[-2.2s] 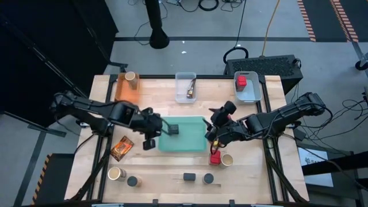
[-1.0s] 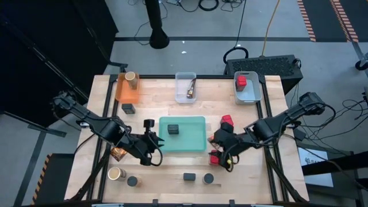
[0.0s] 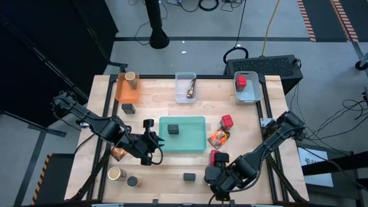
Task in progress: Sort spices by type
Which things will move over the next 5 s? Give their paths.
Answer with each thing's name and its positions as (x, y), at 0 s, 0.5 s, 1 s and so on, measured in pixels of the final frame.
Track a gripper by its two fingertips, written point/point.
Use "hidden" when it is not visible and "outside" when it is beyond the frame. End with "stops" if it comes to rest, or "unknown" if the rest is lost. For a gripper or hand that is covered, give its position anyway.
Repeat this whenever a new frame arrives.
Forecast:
robot's left gripper: (164, 141)/(164, 144) (164, 141)/(164, 144) (164, 141)/(164, 144) (164, 141)/(164, 144) (165, 141)/(164, 144) (165, 138)/(165, 141) (159, 130)/(159, 134) (157, 127)/(157, 131) (156, 127)/(157, 130) (156, 126)/(156, 130) (155, 124)/(156, 128)
robot's right gripper: (212, 185)/(212, 172) (208, 186)/(209, 173) (207, 186)/(207, 173) (208, 185)/(208, 175) (209, 184)/(210, 176) (205, 153)/(208, 146) (194, 130)/(197, 123) (195, 132)/(197, 126) (195, 129)/(198, 124) (199, 128)/(201, 121) (198, 128)/(201, 120)

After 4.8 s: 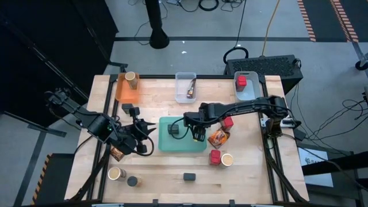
robot's left gripper: (156, 124)/(156, 128) (155, 124)/(156, 127) (155, 123)/(156, 127) (155, 124)/(156, 128) (154, 136)/(155, 139) (148, 153)/(148, 156) (151, 146)/(152, 149) (153, 140)/(154, 144) (154, 135)/(155, 138) stops
robot's right gripper: (198, 128)/(200, 120) (199, 127)/(202, 119) (200, 125)/(203, 117) (204, 123)/(208, 114) (211, 143)/(211, 132) (214, 137)/(215, 127) (215, 126)/(220, 118) (222, 122)/(228, 116) (228, 120)/(235, 115) (222, 122)/(228, 116) (224, 120)/(234, 113)

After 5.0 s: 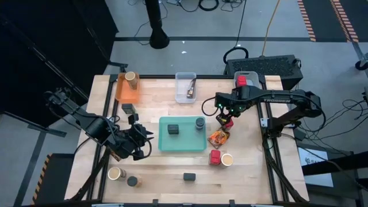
spice tin with red lid: (226, 122) (226, 122) (226, 122) (227, 120) (231, 107) (244, 91) (253, 82) (250, 85) (248, 90) (246, 92) (244, 93)
robot's right gripper: (224, 120)/(234, 113) (224, 123)/(234, 116) (221, 125)/(230, 119) (222, 125)/(228, 122) (223, 115)/(229, 112) (233, 90)/(240, 88) (248, 79)/(255, 78) (244, 82)/(250, 81) (243, 90)/(249, 89) (241, 93)/(247, 92) (239, 92)/(247, 91)

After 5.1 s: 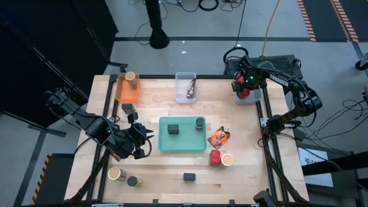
robot's left gripper: (153, 132)/(154, 135) (153, 132)/(154, 135) (154, 131)/(154, 135) (154, 130)/(155, 134) (155, 131)/(155, 134) (154, 135)/(155, 138) (155, 150)/(157, 153) (149, 171)/(150, 172) (126, 180)/(127, 181) (115, 179)/(115, 180) (116, 171)/(117, 182)
robot's right gripper: (239, 92)/(247, 91) (239, 92)/(248, 91) (238, 80)/(249, 78) (223, 99)/(228, 91) (217, 127)/(220, 116) (212, 134)/(215, 123) (209, 130)/(211, 118) (209, 125)/(212, 113) (206, 125)/(209, 114) stops

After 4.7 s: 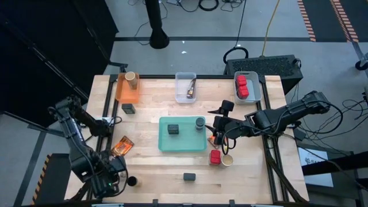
robot's left gripper: (115, 173)/(116, 178) (116, 172)/(118, 184) (117, 174)/(119, 186) (112, 165)/(114, 177) (115, 166)/(116, 177) (117, 169)/(118, 180) (118, 165)/(121, 181) (114, 169)/(114, 185) (113, 165)/(115, 181) (114, 169)/(115, 185) (112, 166)/(114, 182)

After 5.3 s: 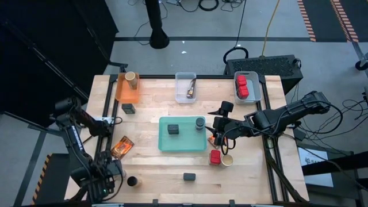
round spice jar with beige lid: (117, 174) (117, 174) (117, 174) hidden hidden hidden (131, 86) (130, 87) (130, 90) stops
robot's left gripper: (113, 165)/(115, 181) (117, 165)/(119, 179) (115, 169)/(116, 181) (119, 161)/(123, 172) (129, 132)/(136, 141) (127, 95)/(136, 102) (125, 82)/(134, 86) (120, 82)/(129, 86) (123, 85)/(132, 88) (125, 88)/(134, 91) (127, 87)/(135, 90)

